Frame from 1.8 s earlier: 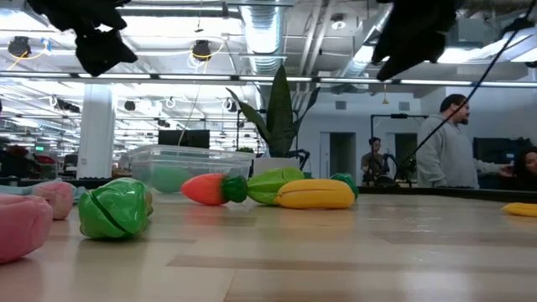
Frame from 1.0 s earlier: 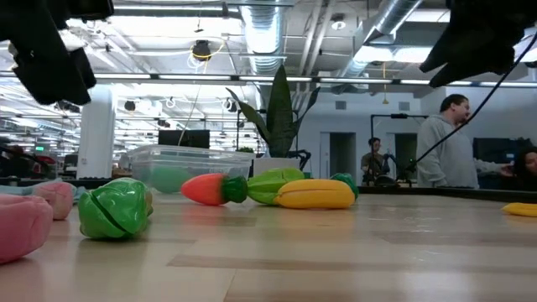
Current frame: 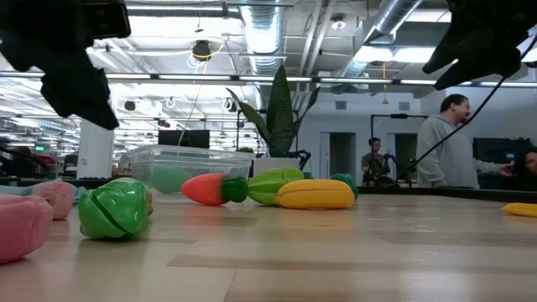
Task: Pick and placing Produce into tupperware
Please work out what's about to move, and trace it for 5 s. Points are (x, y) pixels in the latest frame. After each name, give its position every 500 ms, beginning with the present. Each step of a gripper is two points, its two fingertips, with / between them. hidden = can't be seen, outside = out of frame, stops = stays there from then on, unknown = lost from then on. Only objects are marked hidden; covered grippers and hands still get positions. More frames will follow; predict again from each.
small pink toy fruit: (52, 200) (52, 200) (52, 200) (46, 200) (41, 200) (40, 200) (39, 200) (46, 200) (75, 182) (133, 134) (163, 119)
robot's left gripper: (116, 127)/(106, 103) (111, 128)/(99, 100) (101, 143)/(81, 123) (103, 173)/(74, 155) (78, 200)/(37, 191) (53, 213)/outside (63, 209)/(14, 204) (68, 208)/(29, 204) (61, 207)/(38, 205) (131, 155)/(123, 147) (182, 97)/(185, 92)
robot's right gripper: (424, 73)/(435, 88) (425, 73)/(435, 88) (428, 77)/(438, 90) (429, 78)/(439, 91) stops

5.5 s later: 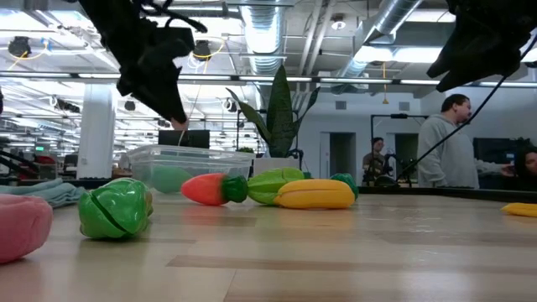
small pink toy fruit: (178, 121) (174, 132) (169, 142) (170, 180) (168, 186) stops
robot's left gripper: (178, 124)/(183, 123) (173, 135)/(176, 135) (170, 146)/(171, 146) (173, 144)/(173, 145) (187, 127)/(185, 127) (200, 75)/(199, 69) (180, 12)/outside outside stops
robot's right gripper: (429, 77)/(438, 90) (429, 76)/(437, 90) (427, 74)/(436, 89) (425, 71)/(435, 88) (481, 66)/(477, 90) (526, 110)/(517, 122) outside outside outside outside outside

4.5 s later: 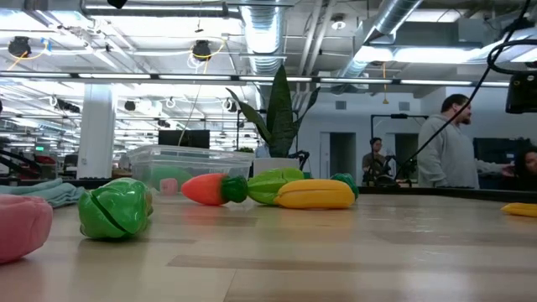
slim yellow toy vegetable: (532, 211) (532, 211) (530, 211) (516, 190) (484, 137) (451, 97) (395, 60) (345, 50) (299, 59) (257, 72) (220, 90)
robot's left gripper: outside outside outside outside outside outside outside (161, 7)/outside (155, 16)/(155, 2) (153, 19)/(153, 5) (152, 22)/(153, 10)
robot's right gripper: outside outside outside (520, 195)/(521, 196) (475, 138)/(476, 140) (443, 99)/(444, 102) (384, 57)/(385, 60) (350, 45)/(351, 48) (303, 49)/(304, 53) (246, 72)/(247, 75) (205, 91)/(207, 94)

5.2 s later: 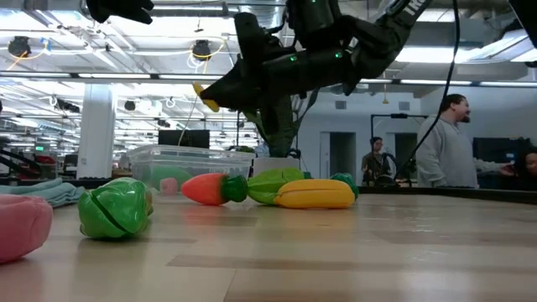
slim yellow toy vegetable: (206, 97) (216, 118) hidden hidden hidden hidden hidden hidden hidden hidden hidden
robot's left gripper: (152, 23)/(153, 10) (152, 23)/(153, 11) (153, 23)/(154, 12) (153, 23)/(154, 12) (153, 23)/(155, 11) (153, 23)/(155, 11) (158, 31)/(160, 22) (162, 29)/(165, 19) (163, 29)/(165, 19) (158, 32)/(156, 18) (129, 30)/outside
robot's right gripper: (202, 97)/(203, 100) (214, 122)/(215, 124) (214, 122)/(216, 125) (212, 118)/(217, 124) (209, 88)/(213, 96) (250, 80)/(253, 87) (328, 102)/(329, 108) (337, 129)/(335, 134) (330, 131)/(327, 139) (332, 132)/(325, 140) (337, 137)/(329, 143)

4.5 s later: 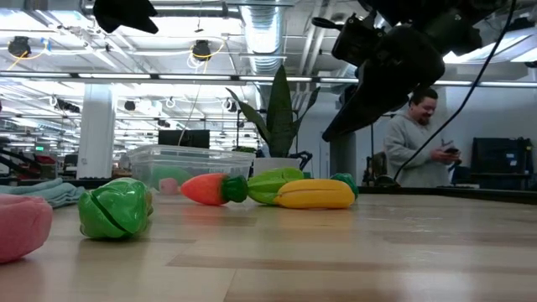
robot's left gripper: (158, 32)/(156, 18) (129, 30)/outside (104, 24)/outside (130, 48)/(95, 12) (170, 48)/(131, 35) (191, 89)/(141, 89) (189, 112)/(132, 107) (184, 135)/(100, 131) (189, 154)/(100, 158) (178, 190)/(83, 196) (183, 189)/(96, 196)
robot's right gripper: (332, 132)/(325, 140) (337, 137)/(329, 143) (332, 137)/(327, 145) (352, 140)/(345, 153) (389, 147)/(376, 162) (412, 116)/(396, 136) (428, 49)/(412, 75) (424, 15)/(410, 43) (422, 17)/(409, 44) stops

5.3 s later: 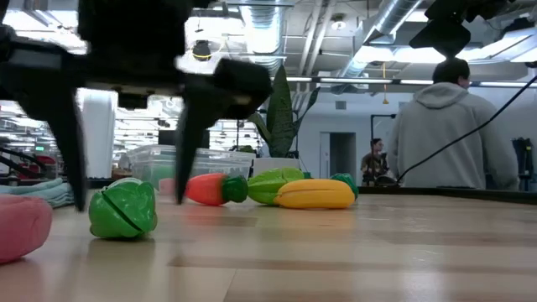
glossy green toy vegetable: (122, 208) (151, 207) (160, 207) (164, 206) (209, 175) (262, 94) (232, 98) (210, 106) (212, 112) (204, 125) (197, 137)
robot's left gripper: (176, 204)/(87, 210) (195, 212)/(114, 221) (182, 214)/(122, 219) (177, 214)/(129, 218) (215, 183)/(173, 188) (267, 104)/(246, 101) (234, 106)/(221, 102) (211, 113)/(202, 110) (214, 117)/(212, 116) (204, 131)/(201, 131) (198, 145)/(193, 146)

